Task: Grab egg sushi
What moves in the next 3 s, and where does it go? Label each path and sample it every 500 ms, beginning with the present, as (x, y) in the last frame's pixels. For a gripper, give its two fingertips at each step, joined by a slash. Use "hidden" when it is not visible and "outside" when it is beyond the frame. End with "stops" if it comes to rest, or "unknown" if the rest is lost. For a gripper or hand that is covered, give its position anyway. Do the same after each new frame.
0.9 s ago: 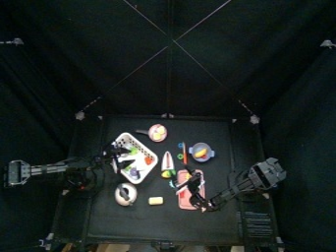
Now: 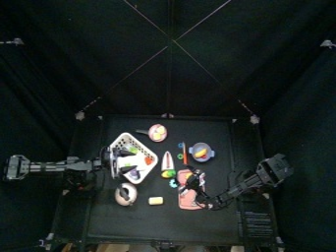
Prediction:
robot's right gripper: (174, 177)/(184, 168) (166, 190)/(172, 179) (162, 204)/(164, 191) (159, 208)/(160, 195) stops

